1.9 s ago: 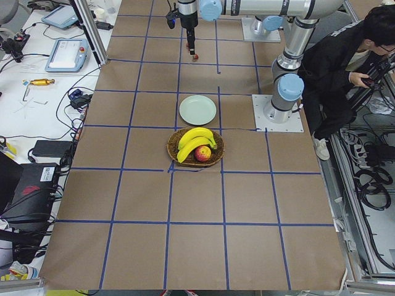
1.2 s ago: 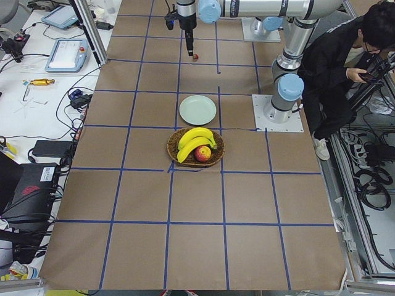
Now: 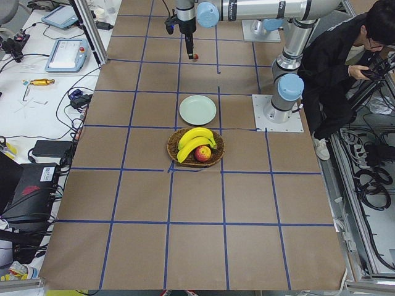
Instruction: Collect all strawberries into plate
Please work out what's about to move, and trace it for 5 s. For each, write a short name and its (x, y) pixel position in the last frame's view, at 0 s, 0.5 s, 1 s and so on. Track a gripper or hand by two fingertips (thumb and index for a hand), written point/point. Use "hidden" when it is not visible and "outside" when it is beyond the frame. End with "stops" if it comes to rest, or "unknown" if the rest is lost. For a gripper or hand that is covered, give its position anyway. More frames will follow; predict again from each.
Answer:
hand on the left: (368, 68)/(368, 78) (373, 74)/(372, 84) (377, 80)/(375, 91) (372, 78)/(370, 89) (365, 74)/(363, 84) (360, 72)/(358, 82) (355, 68)/(353, 78) (347, 61)/(348, 70) (340, 53)/(342, 62) (347, 55)/(348, 63) (355, 57)/(356, 65)
hand on the right: outside outside outside outside outside outside outside outside (389, 12)/(394, 12) (357, 64)/(361, 65) (335, 101)/(338, 104)
robot's right gripper: (189, 4)/outside (189, 6)/outside (190, 8)/outside (189, 11)/(190, 2) (190, 14)/(190, 5) (185, 28)/(185, 19) (188, 41)/(189, 34) (191, 45)/(191, 39) stops

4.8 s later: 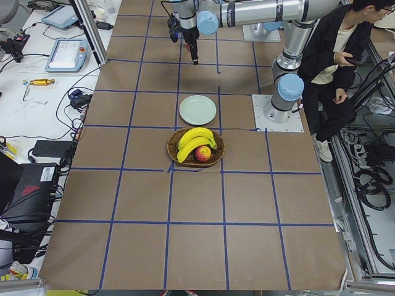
hand on the left: (352, 56)/(353, 65) (360, 58)/(361, 66) (359, 60)/(360, 69) stops
hand on the right: (335, 101)/(338, 104) (336, 101)/(338, 105) (339, 108)/(343, 112) (342, 115)/(346, 119) stops
robot's right gripper: (190, 46)/(190, 40) (189, 45)/(189, 39) (187, 45)/(188, 39) (186, 46)/(190, 40) (189, 47)/(192, 41) (189, 46)/(193, 40) (188, 46)/(192, 40) (189, 46)/(192, 41) (188, 43)/(190, 40) (182, 31)/(184, 28) (184, 42)/(186, 39)

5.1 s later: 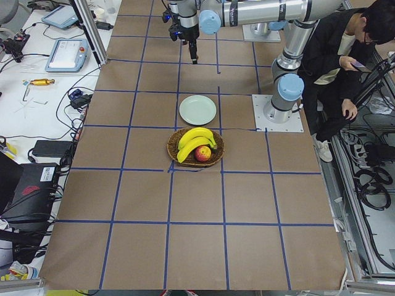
robot's right gripper: (186, 46)/(187, 43) (192, 62)/(193, 59) (196, 67)/(196, 64) (195, 67)/(196, 61) (186, 49)/(188, 41) (186, 42)/(185, 33) (190, 49)/(189, 42) (193, 51)/(191, 44) (191, 49)/(191, 46) (183, 41)/(182, 39) (186, 50)/(185, 48)

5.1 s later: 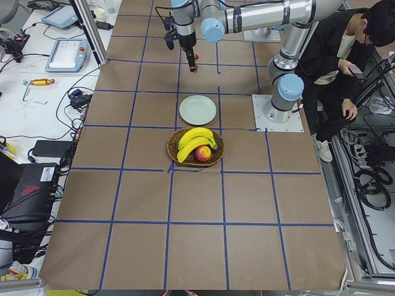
robot's right gripper: (187, 55)/(187, 52) (193, 69)/(192, 66) (194, 76)/(193, 73) (193, 78)/(193, 73) (191, 73)/(189, 65) (186, 52)/(183, 44) (190, 48)/(186, 41) (195, 54)/(190, 46) (196, 59)/(192, 52) (196, 59)/(194, 55) (194, 57)/(193, 55)

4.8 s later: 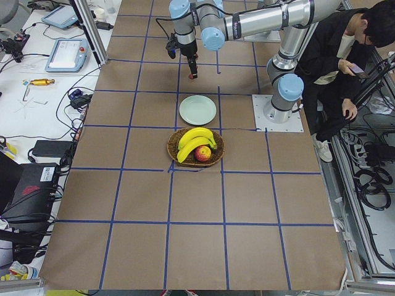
robot's left gripper: (196, 78)/(193, 67) (195, 77)/(192, 65) (195, 76)/(192, 64) (195, 76)/(192, 64) (196, 76)/(193, 64) (196, 77)/(193, 65) (196, 77)/(193, 65) (196, 77)/(193, 66) (196, 77)/(192, 65) (194, 75)/(189, 64) (189, 75)/(185, 64)
robot's right gripper: (195, 58)/(194, 56) (187, 51)/(186, 48) (181, 50)/(180, 47) (184, 62)/(183, 59) (188, 70)/(187, 67) (191, 73)/(190, 70) (191, 73)/(189, 68) (189, 63)/(186, 55) (188, 38)/(185, 29) (189, 18)/(186, 9) (188, 12)/(186, 3)

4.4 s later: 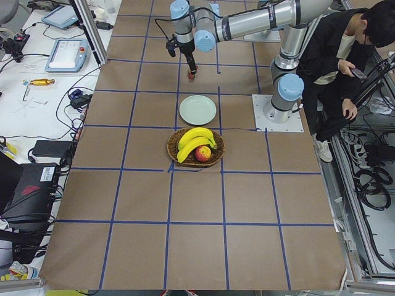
hand on the left: (355, 67)/(354, 76) (355, 68)/(354, 76) (355, 69)/(354, 76) (355, 69)/(354, 76) (354, 67)/(354, 76) (353, 65)/(354, 75) (353, 65)/(354, 75) (353, 66)/(353, 75) (351, 66)/(350, 75) (344, 62)/(343, 71) (345, 58)/(344, 67)
hand on the right: (344, 115)/(347, 120) (344, 115)/(347, 120) (344, 115)/(347, 120) (344, 115)/(347, 120) (344, 115)/(347, 120) (344, 115)/(347, 120) (344, 115)/(347, 120) (344, 115)/(347, 120) (348, 106)/(352, 109) (367, 66)/(373, 68) outside
robot's left gripper: (194, 75)/(190, 64) (190, 74)/(185, 63) (189, 77)/(187, 67) (190, 76)/(193, 65) (190, 79)/(196, 69) (190, 81)/(197, 71) (192, 79)/(196, 74) (191, 78)/(194, 75) (189, 78)/(191, 74) (191, 95)/(194, 91) (198, 108)/(200, 103)
robot's right gripper: (189, 20)/(186, 11) (188, 12)/(186, 4) (188, 11)/(186, 3) (188, 12)/(186, 4) (189, 14)/(187, 6) stops

